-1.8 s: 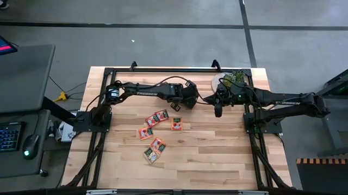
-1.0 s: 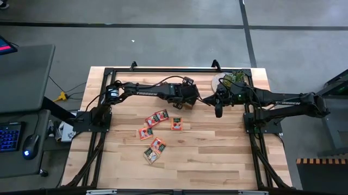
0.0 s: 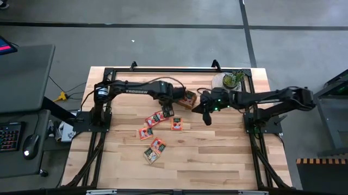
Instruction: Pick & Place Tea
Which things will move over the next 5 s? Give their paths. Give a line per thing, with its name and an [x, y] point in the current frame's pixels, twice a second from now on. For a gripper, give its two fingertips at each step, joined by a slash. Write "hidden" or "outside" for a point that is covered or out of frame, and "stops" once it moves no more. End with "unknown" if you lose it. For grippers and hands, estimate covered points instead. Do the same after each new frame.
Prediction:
robot's left gripper: [166, 101]/[168, 107] [162, 115]/[164, 121] [165, 120]/[169, 124] [168, 119]/[172, 123] [173, 121]/[175, 124] [168, 117]/[171, 120] [167, 116]/[171, 119] [170, 117]/[173, 120] [168, 116]/[172, 118] [168, 118]/[173, 120] [171, 122]/[176, 124]
robot's right gripper: [192, 111]/[192, 111] [190, 116]/[190, 116] [191, 117]/[191, 117] [191, 122]/[191, 122] [189, 125]/[189, 125] [180, 130]/[180, 130] [178, 129]/[178, 129] [180, 131]/[180, 131] stops

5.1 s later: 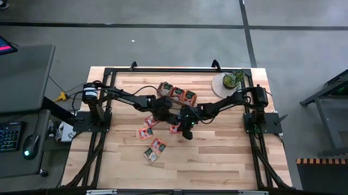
orange tea packet: [176, 127] [176, 127] [176, 127] [177, 126] [178, 121] [181, 115] [185, 109] [190, 102] [191, 101] stops
robot's left gripper: [172, 122]/[177, 124] [171, 125]/[175, 127] [173, 125]/[173, 125] [174, 124]/[174, 124] [178, 120]/[178, 120] [183, 112]/[183, 112] [187, 109]/[187, 109] [188, 108]/[188, 108] stops
robot's right gripper: [179, 131]/[179, 131] [179, 131]/[179, 131] [179, 132]/[179, 132] [180, 128]/[180, 128] [185, 118]/[185, 118] [191, 112]/[191, 109] [193, 113]/[193, 107] [194, 110]/[194, 104] [195, 109]/[194, 105] stops

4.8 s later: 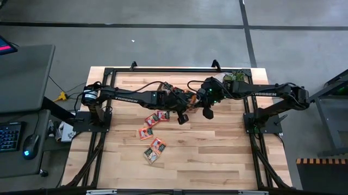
robot's left gripper: [189, 107]/[189, 107] [186, 100]/[189, 107] [175, 87]/[180, 94] [170, 86]/[176, 92] [167, 87]/[172, 93] [165, 87]/[170, 93] [162, 88]/[167, 94] [159, 96]/[165, 101] [154, 105]/[159, 108] [157, 114]/[160, 118] [158, 112]/[160, 118]
robot's right gripper: [194, 106]/[194, 106] [195, 106]/[195, 106] [195, 96]/[195, 96] [192, 92]/[192, 92] [191, 95]/[191, 95] [191, 96]/[191, 95] [192, 93]/[194, 88] [201, 90]/[202, 84] [198, 104]/[198, 99] [185, 109]/[187, 104] [171, 125]/[173, 120]

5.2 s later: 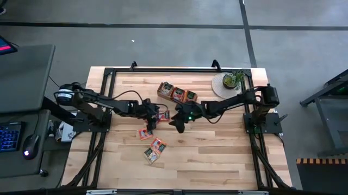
red tea packet: [163, 115] [164, 115] [165, 114] [166, 116] [167, 120] [167, 121] [167, 121] [170, 123] [176, 117] [182, 101] [181, 92]
robot's left gripper: [158, 112]/[160, 119] [160, 113]/[161, 119] [160, 113]/[162, 119] [160, 116]/[161, 122] [161, 119]/[162, 126] [161, 120]/[162, 126] [161, 120]/[162, 126] [161, 120]/[162, 126] [162, 118]/[162, 125] [163, 107]/[165, 113] [160, 92]/[163, 97]
robot's right gripper: [169, 124]/[171, 120] [170, 117]/[173, 114] [170, 117]/[174, 115] [170, 117]/[175, 116] [171, 120]/[176, 119] [167, 123]/[172, 122] [170, 124]/[170, 124] [175, 125]/[175, 125] [178, 119]/[178, 119] [187, 99]/[187, 99] [190, 86]/[190, 86]

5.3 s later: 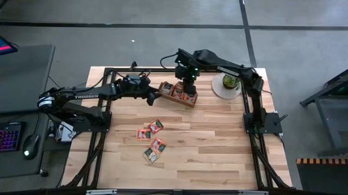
robot's left gripper: [159, 90]/[162, 94] [154, 87]/[158, 91] [150, 87]/[154, 90] [150, 87]/[154, 91] [149, 88]/[153, 92] [145, 99]/[149, 103] [145, 110]/[148, 116] [149, 122]/[152, 128] stops
robot's right gripper: [184, 84]/[184, 84] [182, 90]/[182, 90] [180, 92]/[180, 92] [179, 91]/[180, 90] [179, 92]/[180, 86] [177, 90]/[177, 85] [170, 100]/[171, 94] [167, 106]/[169, 101] [168, 115]/[170, 111] [167, 122]/[170, 118] [165, 123]/[167, 121]

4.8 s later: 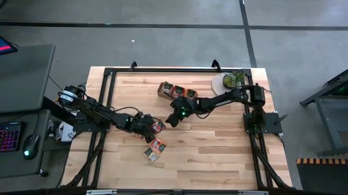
red tea packet: [158, 127] [158, 127] [158, 127] [157, 127] [157, 127] [160, 124] [167, 119] [177, 101] [178, 82] [177, 86] [177, 90]
robot's left gripper: [150, 125]/[153, 131] [150, 125]/[153, 131] [150, 125]/[153, 131] [150, 125]/[153, 131] [150, 125]/[153, 131] [150, 125]/[153, 132] [150, 113]/[153, 119] [144, 98]/[148, 103] stops
robot's right gripper: [165, 122]/[168, 119] [164, 125]/[166, 122] [161, 126]/[164, 122] [158, 127]/[160, 124] [160, 125]/[160, 125] [162, 121]/[162, 121] [168, 119]/[168, 119] [178, 102]/[178, 102] [182, 78]/[182, 78] [179, 85]/[179, 85] [178, 91]/[178, 91]

